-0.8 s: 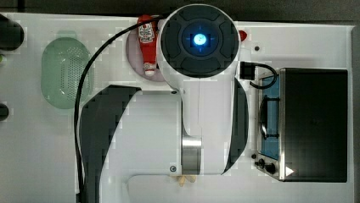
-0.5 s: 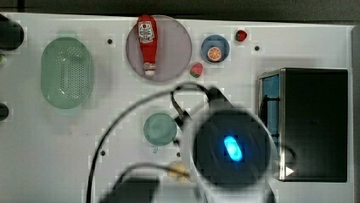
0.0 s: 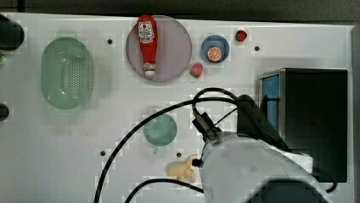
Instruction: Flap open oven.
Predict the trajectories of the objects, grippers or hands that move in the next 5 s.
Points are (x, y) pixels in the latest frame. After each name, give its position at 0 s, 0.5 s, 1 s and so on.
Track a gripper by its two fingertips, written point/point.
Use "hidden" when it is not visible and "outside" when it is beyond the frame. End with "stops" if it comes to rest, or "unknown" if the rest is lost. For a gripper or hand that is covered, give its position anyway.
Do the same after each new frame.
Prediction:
blue oven door with black handle: (270, 117) (270, 117) (270, 117) (270, 117) (270, 117) (270, 117) (270, 117) (268, 117) (255, 117) (242, 116) (238, 116)
gripper: (226, 156)/(207, 129) (221, 148)/(212, 136) (246, 134)/(236, 127) (292, 125)/(281, 122) (289, 125)/(278, 123) (280, 125)/(270, 124) (282, 125)/(272, 123) (270, 121)/(260, 121) (247, 116)/(238, 116) (227, 115)/(220, 115) (219, 118)/(212, 118)

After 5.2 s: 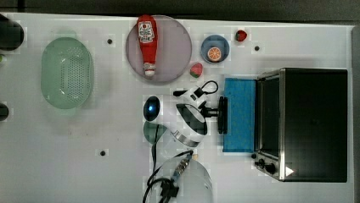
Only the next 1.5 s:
gripper: (218, 114)/(211, 114) (210, 105)/(202, 100) (198, 110)/(191, 103) (205, 127)/(197, 118)

